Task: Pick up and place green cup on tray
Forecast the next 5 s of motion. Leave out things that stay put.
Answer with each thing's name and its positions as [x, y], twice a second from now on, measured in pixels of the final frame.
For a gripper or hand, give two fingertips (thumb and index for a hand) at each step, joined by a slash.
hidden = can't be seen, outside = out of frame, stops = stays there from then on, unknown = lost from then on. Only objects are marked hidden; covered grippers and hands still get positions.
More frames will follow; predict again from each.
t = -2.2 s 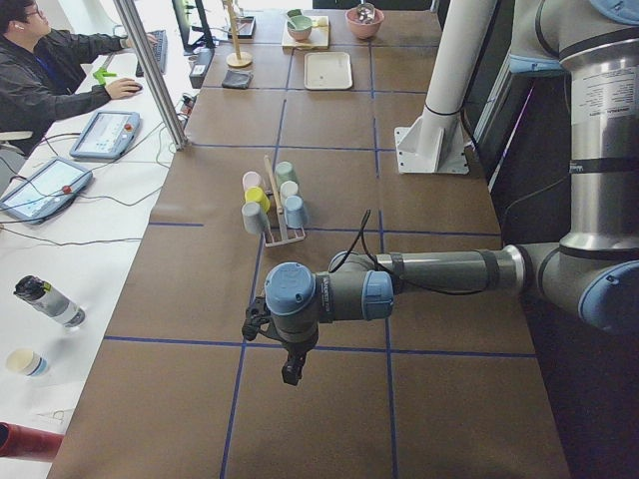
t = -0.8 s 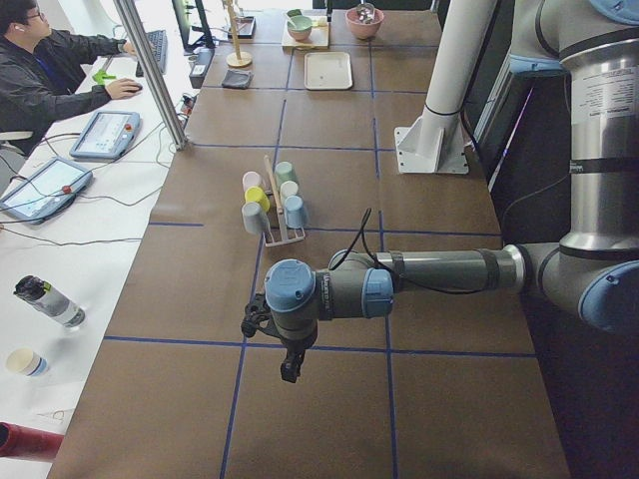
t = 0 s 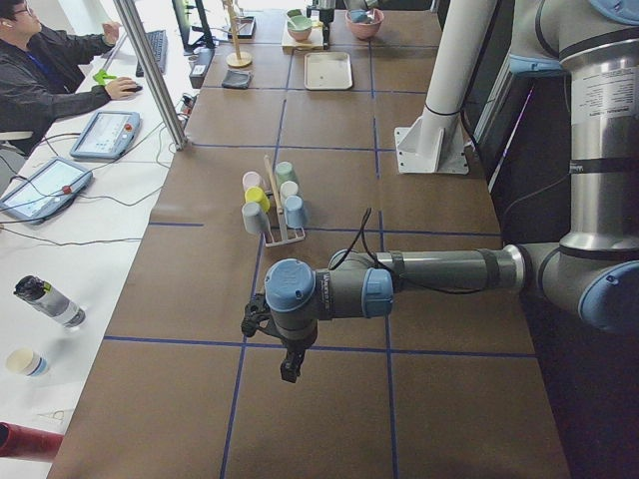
cream tray: [327, 71] [327, 71] [327, 71] [327, 72] [327, 73] [325, 92] [321, 116] [318, 140] [321, 145] stops
green-handled reacher tool: [114, 55] [113, 56] [101, 57] [88, 58] [74, 60] [64, 74] [54, 92] [45, 110] [52, 109] stops
hand (person's right) on the left: [128, 81]/[138, 84] [107, 68]/[115, 72] [92, 71]/[98, 76] [77, 77]/[83, 81] [63, 82]/[68, 87] [59, 89]/[65, 92] [58, 97]/[65, 98] [57, 105]/[65, 104] [53, 108]/[61, 109] stops
hand (person's left) on the right: [114, 35]/[121, 25] [81, 80]/[90, 76] [75, 85]/[84, 82] [73, 86]/[82, 83] [70, 87]/[79, 84] [67, 91]/[76, 88] [63, 95]/[72, 94] [60, 100]/[69, 99] stops
robot's left gripper: [296, 372]/[309, 336] [296, 373]/[309, 336] [297, 374]/[309, 337] [296, 373]/[309, 337] [296, 373]/[309, 336] [296, 373]/[309, 336] [296, 373]/[309, 336] [297, 375]/[309, 338] [297, 375]/[309, 338] [285, 367]/[301, 331] [273, 361]/[290, 327]
robot's right gripper: [326, 50]/[326, 45] [327, 55]/[326, 51] [328, 56]/[328, 52] [330, 56]/[329, 54] [328, 56]/[328, 55] [320, 59]/[320, 59] [314, 90]/[314, 90] [321, 116]/[321, 115] [325, 122]/[325, 120] [313, 100]/[314, 93] [301, 60]/[298, 49]

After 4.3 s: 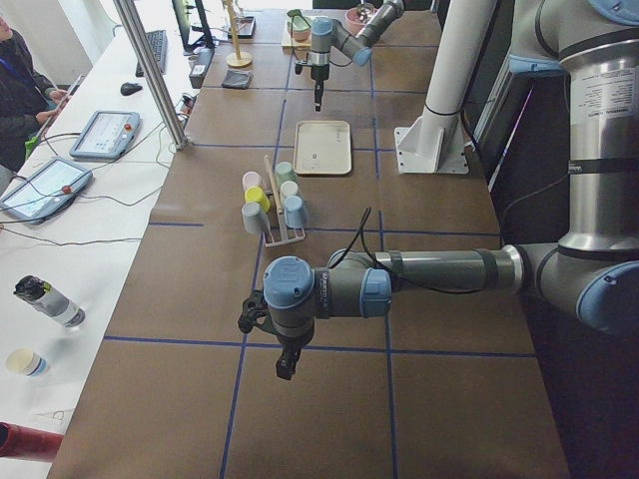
robot's left gripper: [291, 370]/[305, 334] [277, 363]/[295, 329] [269, 360]/[284, 325] [261, 336]/[275, 301] [232, 245]/[257, 221] [239, 170]/[266, 159] [258, 149]/[287, 155] [270, 141]/[296, 156] [281, 146]/[303, 160] [280, 156]/[299, 170] [277, 162]/[296, 176]
robot's right gripper: [319, 112]/[320, 106] [303, 74]/[302, 64] [305, 31]/[299, 21] [328, 6]/outside [331, 3]/outside stops

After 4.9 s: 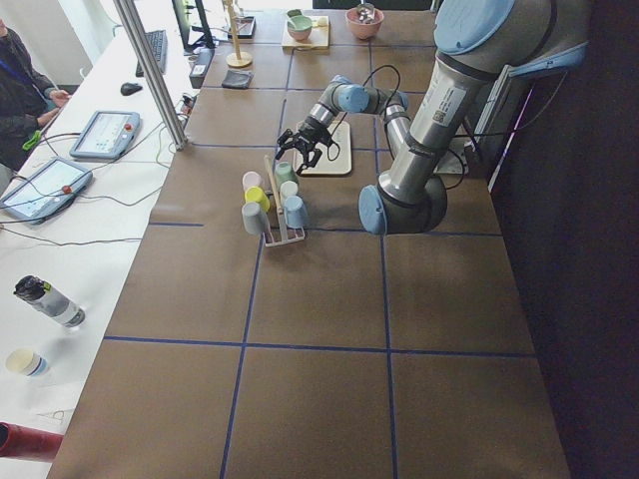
green cup: [286, 175] [286, 175] [286, 175] [286, 174] [286, 173] [287, 161] [290, 146] [296, 128] [296, 124] [297, 121] [297, 118]
green-handled reacher tool: [52, 116] [54, 114] [55, 113] [56, 111] [57, 110] [58, 108] stops
robot's left gripper: [278, 161]/[296, 175] [275, 168]/[293, 182] [276, 175]/[293, 188] [276, 179]/[292, 191] [276, 178]/[291, 190] [276, 173]/[290, 184] [280, 151]/[294, 164] [285, 126]/[302, 139] [290, 111]/[307, 119] [294, 106]/[309, 104] [287, 118]/[301, 112]

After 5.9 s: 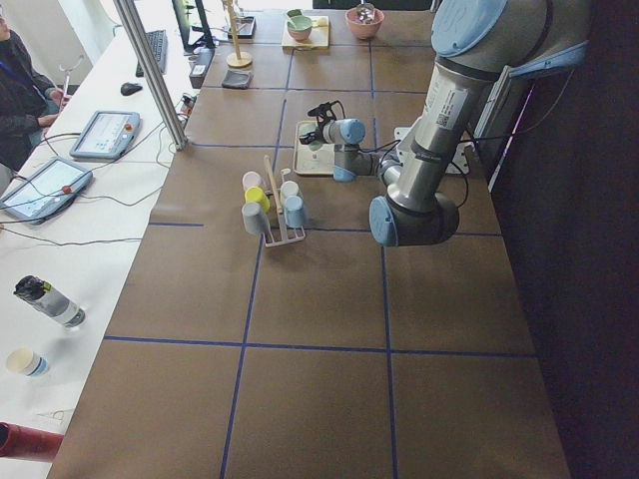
green-handled reacher tool: [59, 105] [58, 107] [57, 110] [57, 109] [58, 108] [58, 108] [57, 109] [57, 110] [56, 111] [53, 114] [48, 118]
robot's left gripper: [302, 138]/[315, 131] [308, 135]/[322, 128] [309, 136]/[324, 129] [309, 136]/[324, 129] [309, 136]/[324, 129] [309, 137]/[324, 129] [309, 139]/[324, 131] [308, 139]/[324, 132] [309, 133]/[326, 124] [299, 132]/[319, 123] [263, 148]/[287, 137]

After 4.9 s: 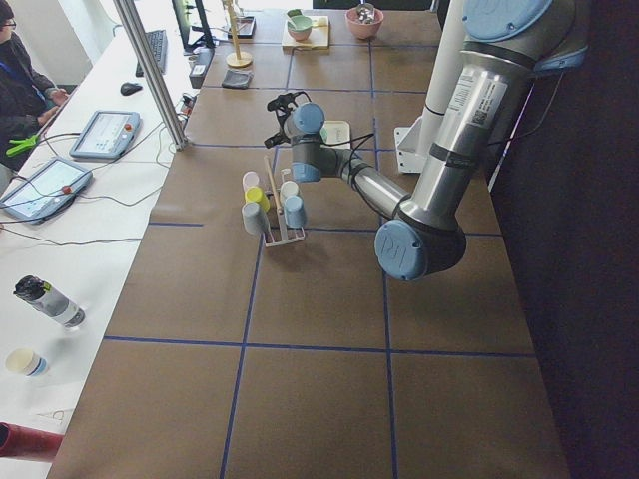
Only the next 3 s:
green-handled reacher tool: [48, 119] [50, 117] [53, 114] [55, 112] [57, 108] [60, 105] [61, 103]
robot's left gripper: [272, 144]/[294, 133] [234, 180]/[262, 169] [237, 266]/[261, 243] [269, 336]/[279, 301] [280, 354]/[288, 318] [281, 358]/[289, 322] [282, 360]/[290, 324]

